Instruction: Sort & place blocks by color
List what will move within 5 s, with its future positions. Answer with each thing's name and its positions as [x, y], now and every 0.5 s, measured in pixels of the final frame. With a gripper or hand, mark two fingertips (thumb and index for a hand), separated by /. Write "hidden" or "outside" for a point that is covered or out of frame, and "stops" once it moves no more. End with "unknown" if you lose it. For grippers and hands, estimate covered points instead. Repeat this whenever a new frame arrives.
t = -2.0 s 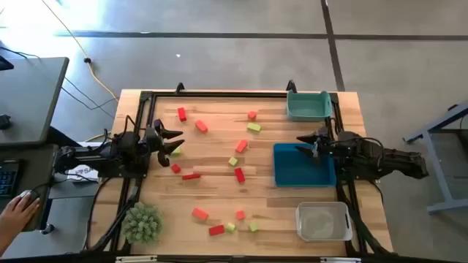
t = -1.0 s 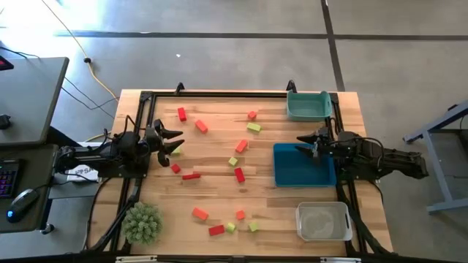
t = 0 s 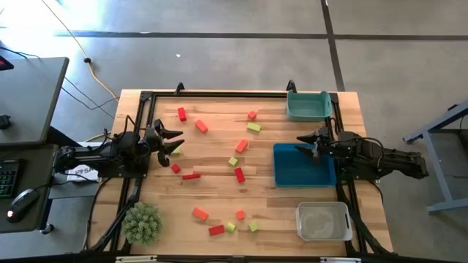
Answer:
robot's left gripper: [184, 134]/[185, 141] [183, 131]/[185, 138] [179, 125]/[179, 130] [163, 109]/[164, 115] [179, 118]/[181, 124] [196, 140]/[197, 147] [197, 161]/[198, 167] [194, 171]/[195, 177] [192, 172]/[193, 179] [188, 174]/[189, 181] [188, 176]/[188, 178]

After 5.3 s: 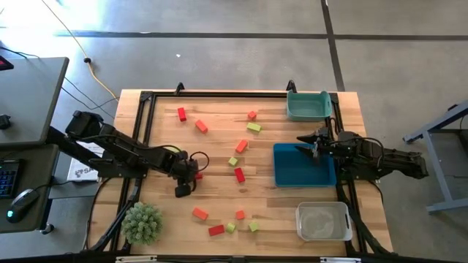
long red block: [194, 177] [211, 171] [230, 158] [236, 152] [240, 148] [240, 143] [239, 137] [239, 136] stops
robot's left gripper: [191, 178]/[191, 180] [209, 172]/[209, 174] [228, 161]/[229, 163] [238, 157]/[238, 158] [239, 154]/[239, 155] [238, 149]/[238, 150] [238, 141]/[238, 142] [238, 141]/[238, 143] [238, 142]/[238, 143] [238, 141]/[238, 143] [237, 137]/[237, 143]
robot's right gripper: [294, 146]/[296, 139] [294, 146]/[296, 139] [294, 146]/[296, 138] [297, 134]/[298, 130] [311, 124]/[307, 119] [294, 121]/[293, 116] [261, 129]/[262, 124] [240, 131]/[243, 126] [239, 135]/[240, 132] [239, 133]/[240, 132] [241, 131]/[242, 130]

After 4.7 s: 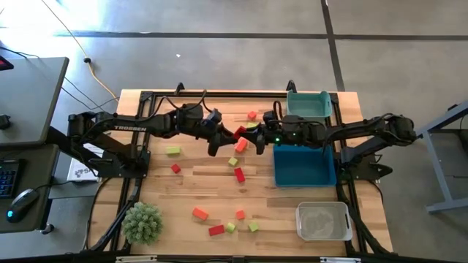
long red block: [239, 134] [241, 131] [254, 110] [284, 93] [299, 93] [300, 104] [300, 108] stops
robot's left gripper: [238, 139]/[238, 143] [235, 134]/[235, 141] [230, 123]/[232, 128] [224, 116]/[228, 121] [213, 114]/[219, 116] [210, 122]/[217, 124] [207, 124]/[214, 125] [202, 122]/[210, 125] [199, 143]/[205, 149] [201, 165]/[201, 174] [195, 186]/[192, 195]
robot's right gripper: [240, 132]/[240, 131] [243, 128]/[244, 127] [256, 107]/[258, 106] [283, 92]/[285, 91] [300, 98]/[302, 97] [304, 103]/[306, 102] [303, 104]/[309, 101] [301, 104]/[309, 100] [301, 104]/[309, 100] [292, 99]/[300, 96] [280, 107]/[287, 104]

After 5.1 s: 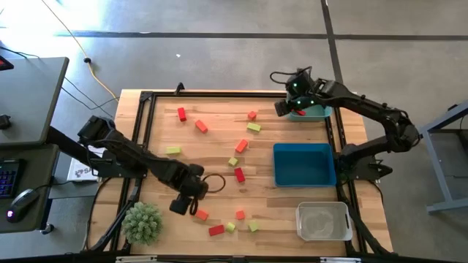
orange rectangular block: [200, 214] [200, 214] [201, 215] [201, 215] [203, 213] [219, 186] [230, 161] [241, 137] [249, 119] [253, 114] [257, 111]
robot's left gripper: [196, 190]/[192, 200] [197, 199]/[193, 208] [198, 207]/[193, 217] [198, 208]/[195, 215] [201, 207]/[199, 211] [214, 182]/[213, 187] [229, 148]/[230, 153] [240, 127]/[241, 132] [247, 116]/[248, 121] [249, 114]/[250, 119] [247, 110]/[250, 119]
robot's right gripper: [278, 110]/[285, 107] [273, 117]/[281, 114] [272, 120]/[279, 117] [271, 123]/[279, 119] [271, 124]/[279, 120] [267, 129]/[273, 126] [262, 131]/[267, 127] [254, 123]/[259, 120] [254, 119]/[260, 115] [254, 115]/[255, 114] [257, 113]/[258, 112]

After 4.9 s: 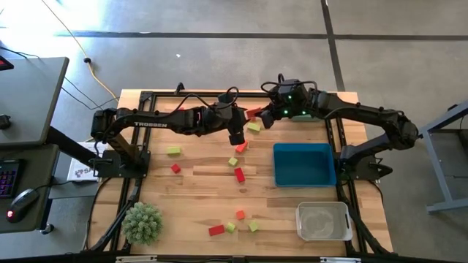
orange rectangular block: [254, 113] [268, 107] [285, 109] [299, 123] [304, 142] [302, 153] [296, 162] stops
hand on the left: outside outside [192, 251]/[184, 245] [187, 247]/[180, 239] [186, 245]/[179, 236] [186, 245]/[179, 236] [188, 245]/[181, 236] [190, 245]/[184, 238] stops
robot's left gripper: [248, 110]/[250, 119] [243, 100]/[246, 108] [232, 81]/[237, 88] [224, 70]/[230, 77] [225, 69]/[230, 76] [225, 70]/[230, 77] [227, 72]/[232, 79] [230, 76]/[234, 84] stops
robot's right gripper: [255, 114]/[256, 113] [269, 109]/[270, 108] [283, 112]/[284, 112] [298, 129]/[299, 128] [305, 144]/[306, 144] [302, 153]/[303, 152] [295, 165]/[296, 164] [292, 165]/[297, 164] [290, 166]/[297, 164] [289, 163]/[295, 163] [293, 164]/[299, 163]

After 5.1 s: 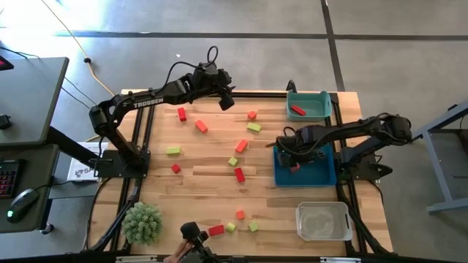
hand on the left: [192, 245]/[186, 240] [194, 255]/[188, 249] outside outside outside outside outside outside outside outside outside
robot's left gripper: [231, 79]/[235, 87] [232, 87]/[235, 95] [235, 113]/[238, 120] [229, 136]/[234, 142] [228, 146]/[233, 151] [228, 151]/[234, 156] [229, 156]/[235, 160] [230, 159]/[236, 164] [230, 160]/[235, 164] [237, 166]/[239, 169] [239, 149]/[241, 152]
robot's right gripper: [296, 166]/[303, 165] [302, 166]/[309, 164] [292, 160]/[298, 156] [287, 155]/[292, 151] [284, 155]/[289, 150] [283, 155]/[288, 150] [283, 154]/[288, 149] [282, 154]/[287, 149] [282, 154]/[287, 149] [281, 155]/[286, 150] [272, 155]/[277, 150]

